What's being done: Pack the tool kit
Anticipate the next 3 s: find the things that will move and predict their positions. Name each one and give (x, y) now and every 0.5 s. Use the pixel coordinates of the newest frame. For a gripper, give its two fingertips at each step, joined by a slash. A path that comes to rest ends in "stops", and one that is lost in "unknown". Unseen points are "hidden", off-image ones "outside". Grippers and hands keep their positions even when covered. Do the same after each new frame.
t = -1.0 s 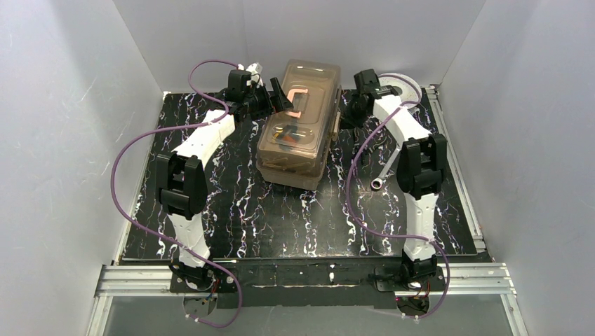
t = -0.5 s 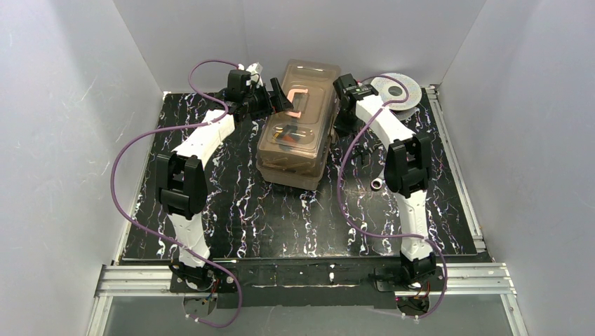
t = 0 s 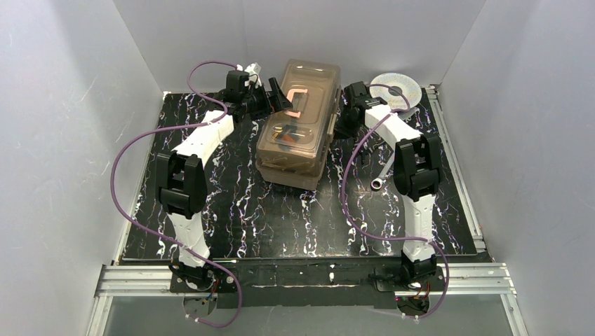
robot's left gripper: (275, 112)/(294, 106) (266, 112)/(288, 107) (213, 134)/(239, 126) (207, 172)/(233, 170) (202, 174)/(227, 171) stops
robot's right gripper: (333, 137)/(333, 137) (336, 133)/(337, 133) (367, 129)/(387, 133) (386, 156)/(411, 157) (396, 164)/(418, 167) stops

